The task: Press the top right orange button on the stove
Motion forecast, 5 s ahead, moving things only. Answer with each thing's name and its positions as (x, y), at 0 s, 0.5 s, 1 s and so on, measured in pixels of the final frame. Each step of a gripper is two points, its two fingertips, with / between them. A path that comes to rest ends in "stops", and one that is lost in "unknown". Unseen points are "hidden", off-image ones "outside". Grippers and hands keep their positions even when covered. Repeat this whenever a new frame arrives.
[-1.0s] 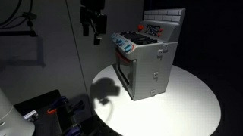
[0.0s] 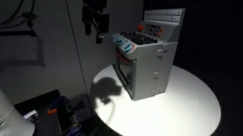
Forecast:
black robot gripper: (88, 35)/(99, 43) (98, 31)/(110, 39) (113, 30)/(125, 36) (126, 28)/(136, 34) (131, 28)/(141, 33) (136, 28)/(145, 33) (138, 27)/(148, 32) (145, 27)/(155, 32) (149, 29)/(160, 33) (154, 30)/(163, 34) (156, 30)/(164, 34)

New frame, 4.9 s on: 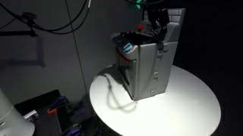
black robot gripper: (155, 30)/(164, 34) (156, 30)/(164, 34) (157, 31)/(163, 35) (158, 32)/(163, 36) (159, 33)/(163, 36) (160, 33)/(162, 37) (160, 33)/(163, 37) (161, 33)/(164, 36) (161, 32)/(164, 36) (157, 29)/(164, 32) (148, 28)/(156, 31)

